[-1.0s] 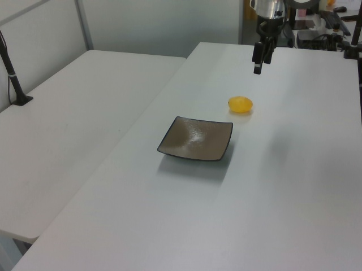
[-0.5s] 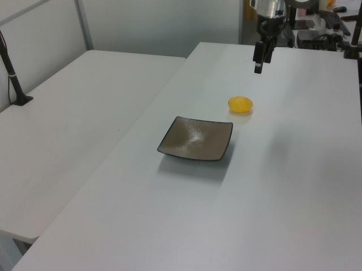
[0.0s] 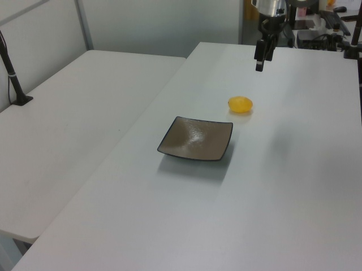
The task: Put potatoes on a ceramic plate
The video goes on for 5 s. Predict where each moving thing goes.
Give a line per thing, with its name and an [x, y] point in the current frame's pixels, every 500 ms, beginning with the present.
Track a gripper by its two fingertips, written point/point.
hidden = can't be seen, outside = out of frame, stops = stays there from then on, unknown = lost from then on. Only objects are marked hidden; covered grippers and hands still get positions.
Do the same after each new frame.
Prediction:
yellow potato: [240, 104] [240, 104] [240, 104] [240, 104] [240, 104] [241, 104] [240, 104] [239, 103] [234, 96] [223, 88] [212, 98]
gripper: [268, 61]/[260, 71] [272, 57]/[264, 69] [259, 64]/[250, 76] [248, 82]/[241, 96] [246, 90]/[240, 103] [245, 93]/[239, 107] [243, 100]/[237, 114] [241, 103]/[238, 113] [237, 95]/[232, 105] [226, 83]/[218, 89] [214, 96]/[204, 100]

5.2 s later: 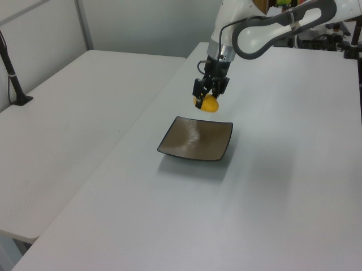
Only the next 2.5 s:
yellow potato: [206, 103] [199, 132] [196, 133] [197, 136] [195, 144] [196, 144]
gripper: [211, 106]/[199, 108] [209, 119]/[195, 123] [215, 118]/[198, 123] [228, 104]/[214, 112] [255, 94]/[249, 104] [270, 91]/[264, 101]

